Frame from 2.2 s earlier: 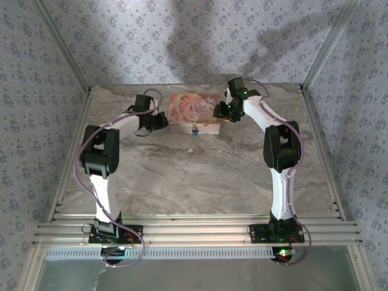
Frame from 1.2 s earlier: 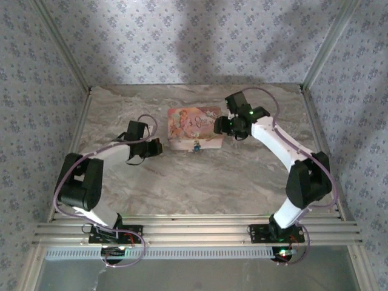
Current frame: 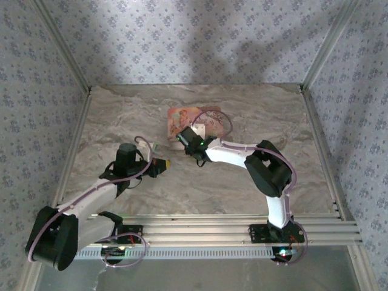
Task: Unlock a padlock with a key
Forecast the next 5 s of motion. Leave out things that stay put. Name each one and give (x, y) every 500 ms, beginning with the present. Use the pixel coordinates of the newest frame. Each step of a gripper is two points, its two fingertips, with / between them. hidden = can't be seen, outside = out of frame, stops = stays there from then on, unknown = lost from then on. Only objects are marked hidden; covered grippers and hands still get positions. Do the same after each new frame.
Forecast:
pink illustrated box: (195, 128) (195, 127) (195, 126) (194, 127) (193, 131) (191, 134) (191, 137) (195, 138) (197, 138) stops
robot's left gripper: (168, 161)/(168, 161) (167, 162)/(167, 162) (166, 164)/(166, 164) (170, 167)/(170, 167) (177, 166)/(177, 166) (181, 160)/(181, 160) (184, 158)/(184, 158) (188, 155)/(188, 155) (189, 155)/(189, 155) (192, 155)/(192, 155) (192, 153)/(192, 153)
robot's right gripper: (192, 146)/(201, 146) (192, 146)/(201, 146) (195, 145)/(198, 145) (193, 148)/(196, 147) (191, 150)/(194, 150) (191, 150)/(194, 151) (191, 150)/(194, 151) (196, 150)/(198, 152) stops

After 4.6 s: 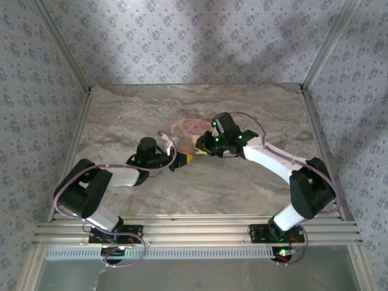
robot's left gripper: (192, 155)/(192, 155) (192, 153)/(192, 153) (193, 153)/(193, 153) (193, 154)/(193, 154) (193, 154)/(193, 154) (195, 154)/(195, 154) (192, 160)/(193, 160) (190, 170)/(190, 170) stops
robot's right gripper: (196, 148)/(199, 150) (196, 148)/(199, 149) (196, 148)/(199, 149) (197, 150)/(199, 151) (197, 150)/(199, 151) (197, 151)/(199, 152) (194, 157)/(197, 158) (192, 166)/(199, 168) (195, 163)/(205, 167) (189, 164)/(199, 168) (192, 165)/(194, 166)

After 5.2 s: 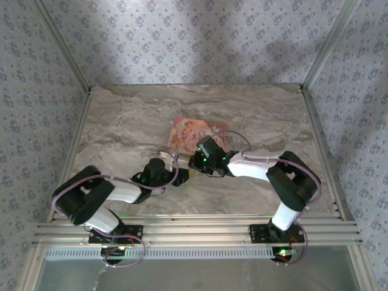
robot's left gripper: (187, 169)/(190, 169) (173, 163)/(181, 164) (179, 169)/(185, 169) (179, 169)/(185, 169) (184, 168)/(189, 167) (186, 162)/(189, 161) (187, 160)/(189, 159) (189, 161)/(192, 159) (189, 161)/(191, 160) (189, 162)/(189, 162) (192, 165)/(192, 165)
robot's right gripper: (191, 165)/(193, 165) (195, 161)/(197, 162) (194, 160)/(196, 162) (194, 160)/(195, 161) (193, 159)/(194, 161) (191, 158)/(193, 159) (190, 157)/(191, 158) (190, 157)/(191, 158) (190, 157)/(192, 159) (191, 158)/(192, 159) (193, 161)/(194, 162)

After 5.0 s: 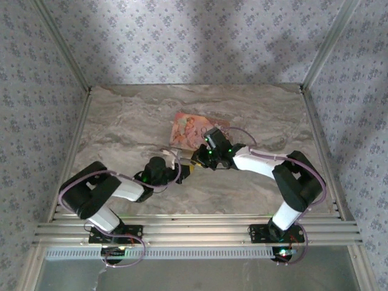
pink illustrated box: (200, 136) (199, 138) (199, 141) (201, 144) (198, 149) (198, 149) (198, 148) (198, 148) (198, 147) stops
small blue padlock: (193, 162) hidden hidden hidden (199, 172) (198, 174) hidden hidden hidden hidden hidden
robot's left gripper: (192, 165)/(192, 165) (193, 166)/(193, 166) (195, 168)/(196, 168) (198, 170)/(198, 170) (185, 168)/(185, 169) (185, 169)/(185, 169) (180, 167)/(181, 167) (181, 168)/(181, 168) (176, 170)/(178, 170) (176, 168)/(181, 171) (185, 168)/(188, 169)
robot's right gripper: (193, 161)/(194, 162) (194, 161)/(196, 163) (196, 164)/(198, 164) (198, 165)/(202, 167) (195, 160)/(206, 164) (196, 174)/(207, 176) (193, 173)/(203, 176) (191, 170)/(200, 172) (193, 169)/(197, 170) (193, 166)/(197, 167) (192, 163)/(195, 164)

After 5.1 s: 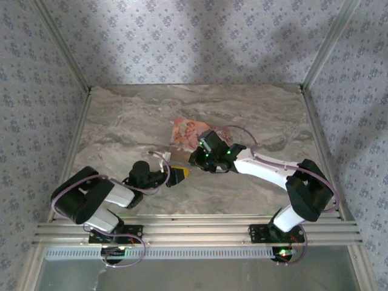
robot's left gripper: (185, 167)/(188, 168) (188, 166)/(190, 167) (189, 164)/(192, 165) (190, 164)/(190, 165) (188, 163)/(188, 163) (190, 168)/(190, 168) (191, 173)/(191, 173) stops
robot's right gripper: (192, 163)/(195, 165) (191, 162)/(194, 164) (191, 162)/(194, 164) (191, 161)/(194, 163) (188, 160)/(191, 163) (190, 165)/(193, 167) (189, 171)/(198, 176) (197, 168)/(205, 174) (194, 166)/(201, 172) (193, 166)/(200, 171) (194, 167)/(197, 169)

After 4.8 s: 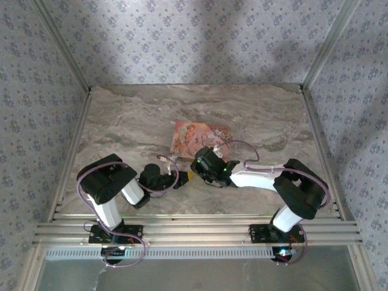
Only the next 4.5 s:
robot's right gripper: (194, 167)/(197, 169) (193, 167)/(196, 169) (191, 166)/(194, 168) (191, 169)/(194, 171) (189, 169)/(194, 172) (187, 170)/(197, 175) (192, 166)/(201, 172) (193, 168)/(199, 172) (193, 169)/(198, 172) (194, 171)/(194, 172)

